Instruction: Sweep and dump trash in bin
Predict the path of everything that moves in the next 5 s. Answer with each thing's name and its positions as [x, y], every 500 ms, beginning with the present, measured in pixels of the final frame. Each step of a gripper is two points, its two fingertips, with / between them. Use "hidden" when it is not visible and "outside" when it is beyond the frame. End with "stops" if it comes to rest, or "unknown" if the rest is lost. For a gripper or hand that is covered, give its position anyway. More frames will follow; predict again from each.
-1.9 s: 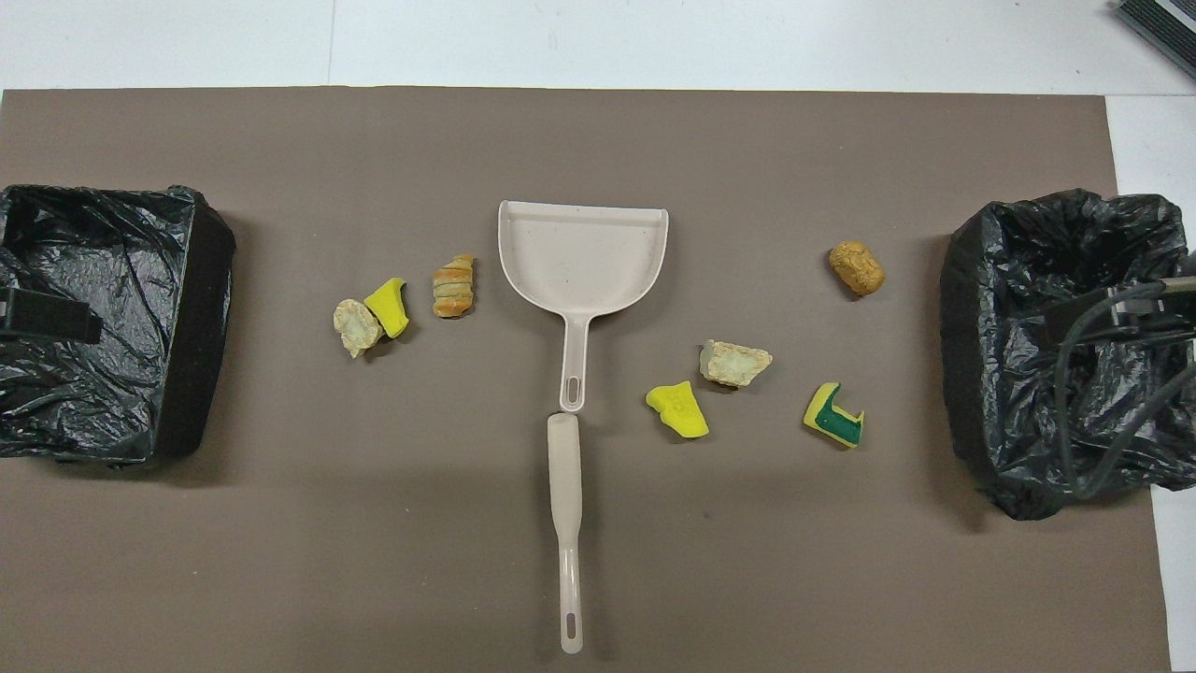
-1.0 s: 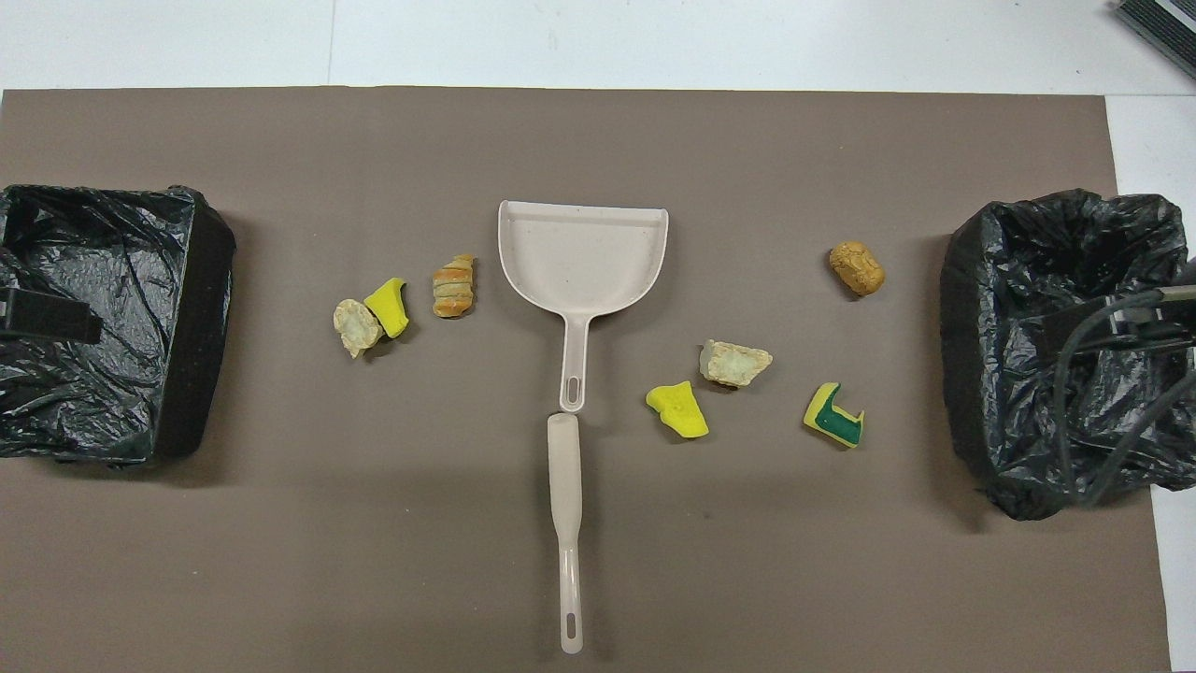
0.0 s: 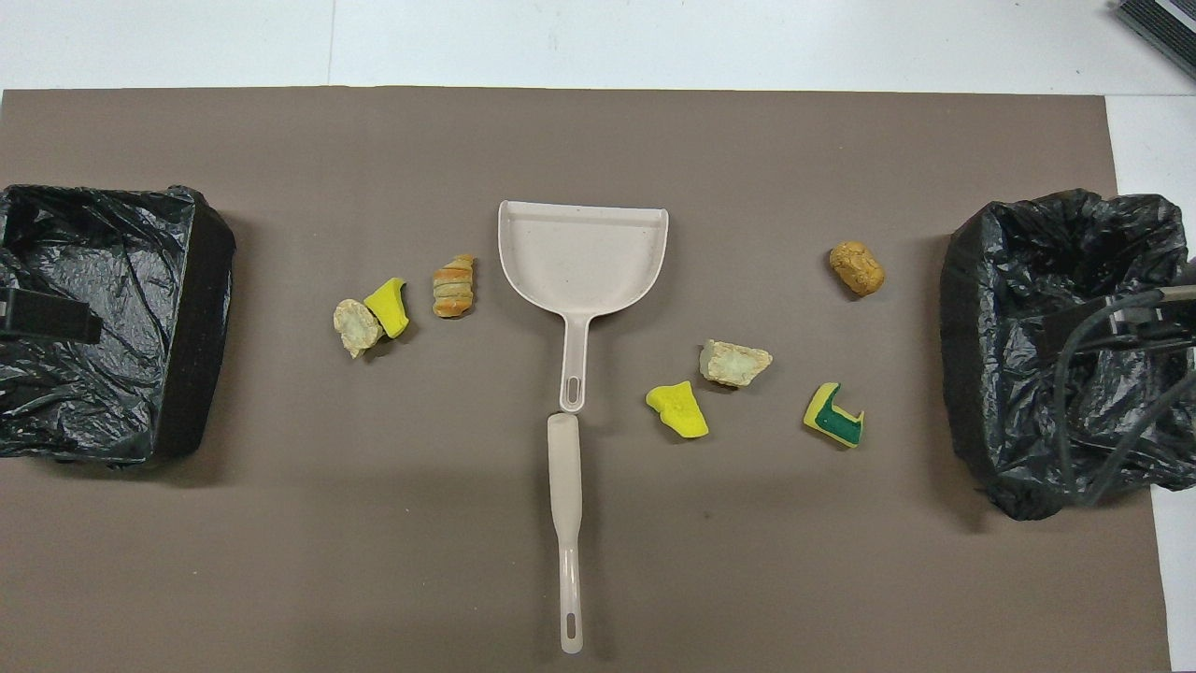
robot's right gripper: [1148, 339]/[1043, 344] [1148, 339]/[1043, 344] [1148, 339]/[1043, 344] [1148, 339]/[1043, 344] [1158, 343]/[1053, 347] [1123, 355]/[1021, 363] [982, 323]/[891, 330] [819, 313]/[736, 312] [695, 324]/[618, 315] [617, 348]/[546, 338] [606, 360]/[545, 353]

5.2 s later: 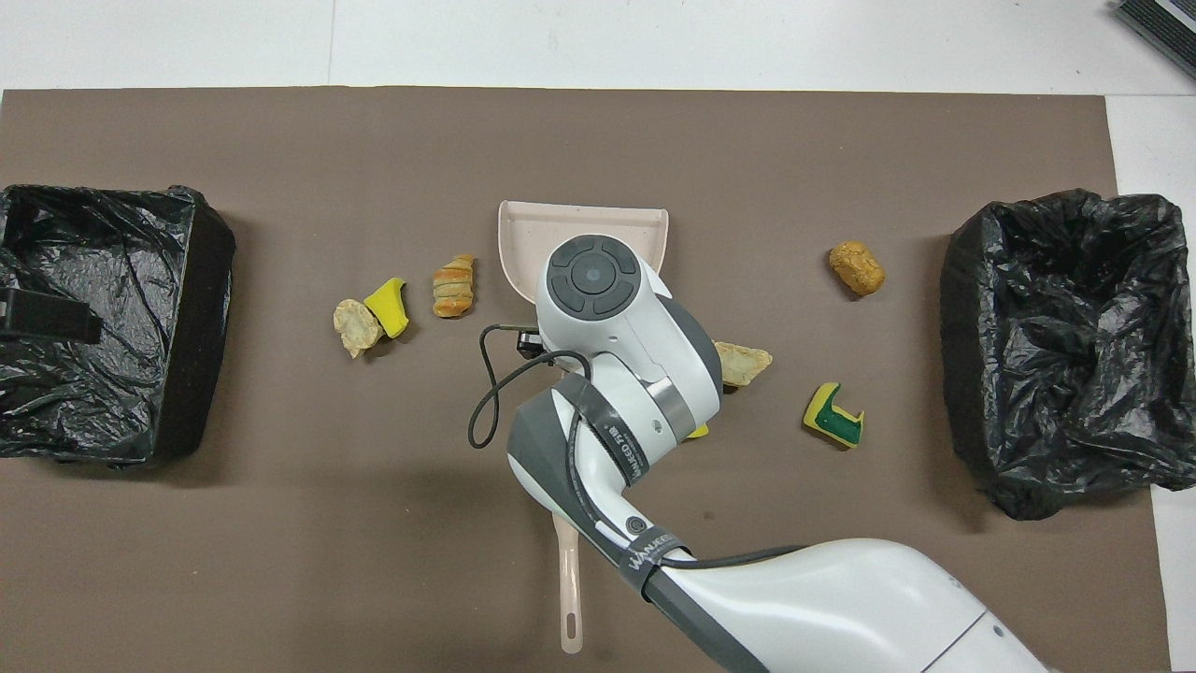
beige dustpan: [581, 280] [590, 279] [594, 277] [640, 247] [720, 200] [747, 196] [745, 208] [737, 240] [718, 289] [680, 332] [635, 363]
beige hand brush: [566, 525] [566, 525] [566, 525] [566, 525] [566, 525] [566, 525] [566, 525] [565, 525] [531, 507] [417, 440] [287, 347]
robot's left gripper: [84, 328]/outside [85, 329]/outside [196, 367]/[94, 362] [319, 416]/[228, 410] [498, 474]/[414, 482] [599, 531]/[528, 538] [617, 582]/[545, 584] [599, 579]/[548, 582] [568, 568]/[549, 570] [449, 498]/[428, 500] [294, 407]/[271, 408]
robot's right gripper: [603, 362]/[552, 356] [592, 356]/[570, 353] [594, 353]/[571, 351] [639, 324]/[615, 320] [748, 281]/[722, 281] [806, 277]/[782, 284] [819, 277]/[797, 289] [839, 288]/[823, 308] [841, 306]/[835, 330] [803, 311]/[803, 336] [722, 338]/[725, 363]

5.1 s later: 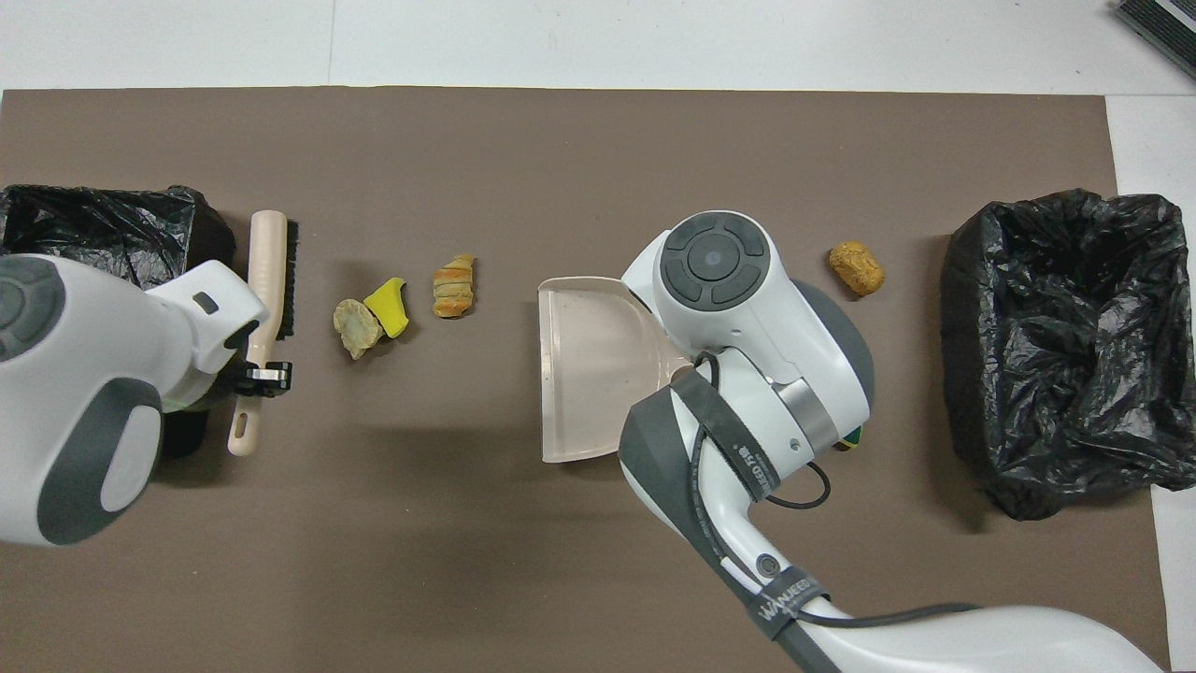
beige dustpan: [626, 368] [608, 361] [607, 361] [607, 361] [607, 361] [607, 361] [607, 361] [607, 361] [607, 361] [607, 352] [614, 336]
beige hand brush: [260, 327] [291, 300] [394, 337] [484, 373] [452, 381] [369, 392] [453, 431] [493, 436] [491, 415] [465, 425] [481, 478]
pale pastry piece: [355, 327] [355, 327] [414, 359] hidden hidden [441, 371] [509, 374] [548, 379] [564, 383] [564, 372] [569, 355]
yellow sponge piece: [387, 307] [387, 307] [441, 317] [536, 373] [577, 415] [577, 415] [577, 415] [589, 411] [605, 406] [605, 399] [613, 387]
striped croissant piece: [452, 286] [452, 286] [461, 284] [553, 328] [613, 365] [613, 365] [613, 365] [614, 364] [615, 363] [615, 353] [622, 334]
robot's left gripper: [267, 385]/[245, 385] [290, 351]/[270, 349] [397, 389]/[378, 386] [496, 436]/[478, 431] [461, 429]/[441, 427] [346, 458]/[325, 463] [448, 484]/[429, 486] [536, 508]/[517, 506] [501, 464]/[482, 464] [453, 474]/[431, 476] [503, 538]/[482, 542]

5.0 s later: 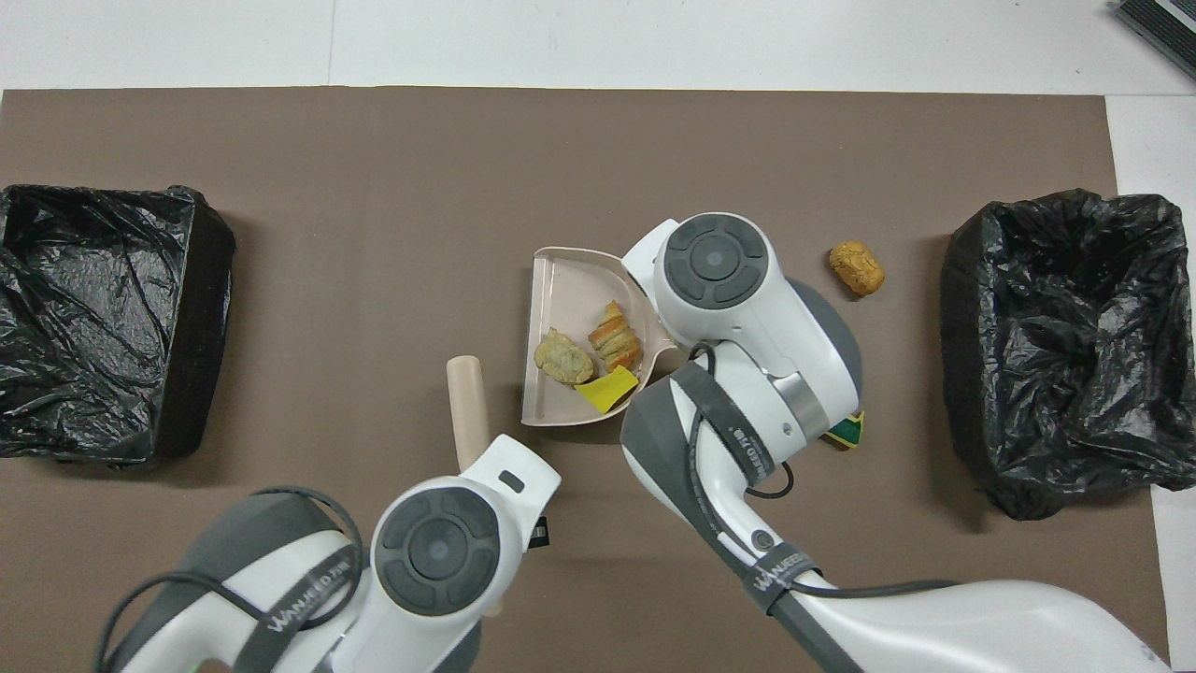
beige dustpan: [607, 338] [681, 307] [800, 281] [915, 267] [1019, 278] [1118, 303] [1175, 327] [1191, 338] hidden hidden hidden
beige hand brush: [476, 475] [528, 506] [555, 519] [562, 524] stops
pale pastry piece: [562, 357] [638, 331] [754, 307] [865, 293] [964, 304] [1062, 329] [1072, 367] [1030, 401] stops
yellow sponge piece: [605, 389] [684, 365] [803, 346] [915, 338] [1016, 350] [1121, 372] [1176, 392] [1179, 413] [1146, 420] [1134, 423] [1134, 423]
striped croissant piece: [615, 336] [690, 311] [805, 287] [917, 274] [1017, 284] [1119, 304] [1160, 330] [1122, 365] [1099, 372] stops
robot's left gripper: [495, 534]/[473, 537] [547, 558]/[527, 562] [574, 571]/[554, 574] [581, 575]/[561, 577] [573, 513]/[504, 531] [458, 420]/[387, 441] [294, 396]/[215, 405] [174, 363]/[84, 368] [98, 344]/outside [97, 345]/outside [89, 366]/outside
robot's right gripper: [701, 325]/[700, 349] [790, 294]/[790, 320] [923, 269]/[924, 296] [1046, 262]/[1047, 291] [1149, 271]/[1150, 300] outside outside outside outside outside outside

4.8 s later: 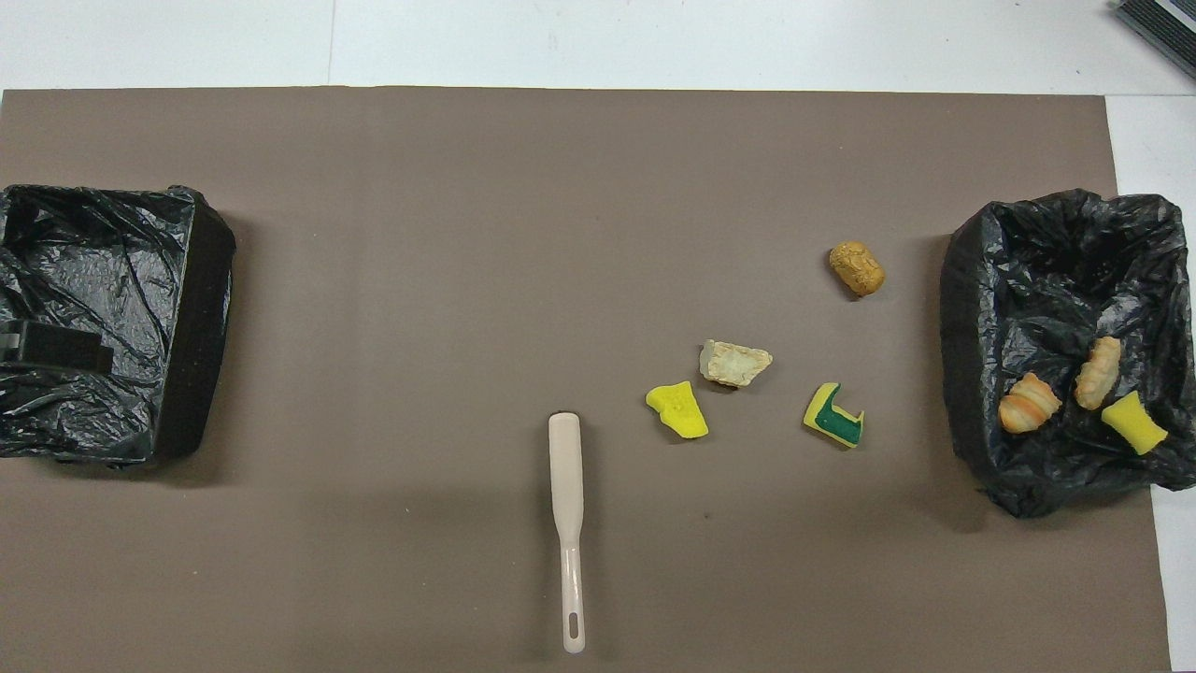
beige dustpan: hidden [1185, 342] [1091, 333] [953, 303] [846, 274] [732, 268] [649, 273] [602, 260] [587, 256] stops
robot's left gripper: [97, 357]/outside [87, 368]/outside [84, 370]/outside [82, 371]/outside [82, 371]/outside [82, 373]/outside [82, 373]/outside [82, 373]/outside [82, 373]/outside [143, 306]/[34, 304] [369, 224]/[282, 235]
robot's right gripper: outside outside outside [1078, 324]/[1069, 350] [943, 332]/[924, 351] [788, 363]/[763, 371] [663, 367]/[636, 368] [602, 329]/[578, 328] [615, 312]/[553, 309] [640, 349]/[560, 350] [650, 451]/[568, 455]

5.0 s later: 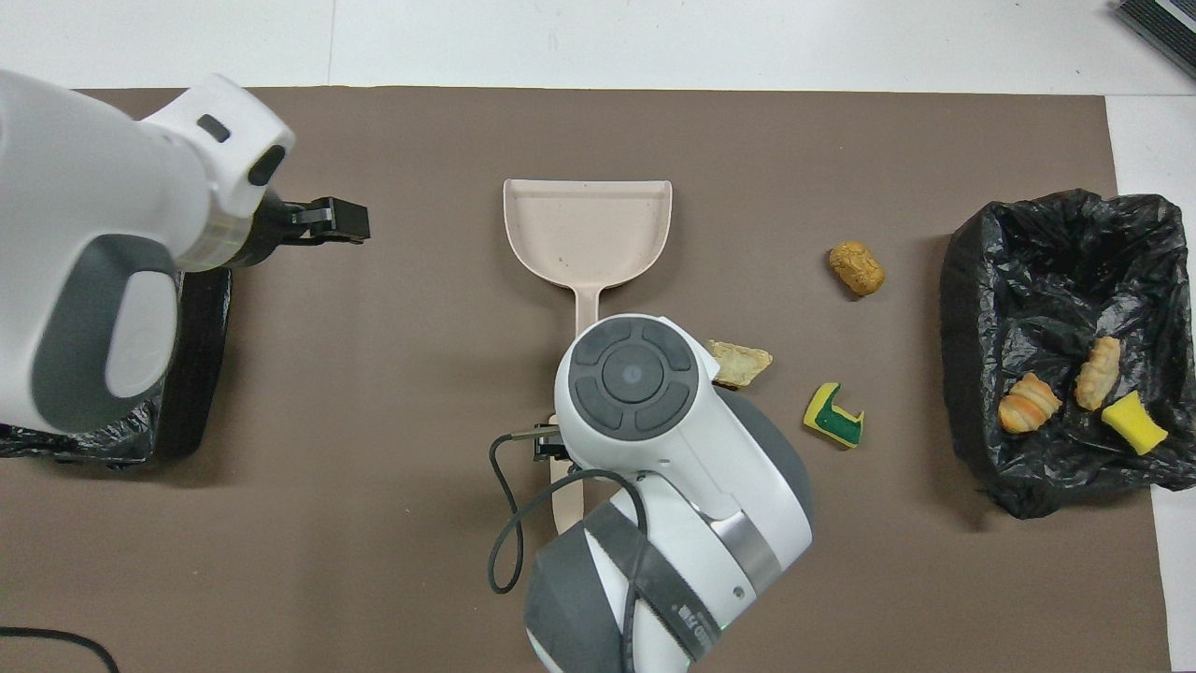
beige dustpan: [587, 256] [587, 256] [587, 256] [587, 256] [579, 254] [535, 216] [468, 237] [471, 316] [491, 357] [505, 378] [509, 389]
beige hand brush: [568, 525] [568, 525] [568, 525] [568, 525] [573, 529] [611, 514] [719, 444] [855, 384] [869, 402] [832, 447] [734, 445]
pale bread chunk: [734, 363] [734, 363] [734, 363] [734, 363] [734, 363] [734, 363] [734, 363] [734, 363] [734, 363] [734, 363] [676, 328]
green and yellow sponge piece: [833, 417] [833, 417] [833, 417] [833, 417] [833, 417] [833, 417] hidden [833, 417] [817, 413] [794, 407] [693, 384]
robot's left gripper: [353, 229]/[265, 239] [512, 224]/[437, 237] [594, 269]/[521, 273] [612, 300]/[547, 299] [580, 320]/[557, 318] [509, 286]/[486, 277] [366, 290]/[350, 268] [366, 359]/[359, 334] [409, 404]/[404, 380] [421, 417]/[416, 394] [421, 421]/[415, 398]
robot's right gripper: [652, 443]/[570, 447] [635, 526]/[557, 532] [625, 555]/[551, 562] [600, 565]/[548, 569] [587, 569]/[567, 570] [615, 565]/[595, 566] [737, 488]/[715, 488] [876, 417]/[855, 416] [918, 453]/[897, 453] [867, 504]/[847, 502] [741, 479]/[722, 479]

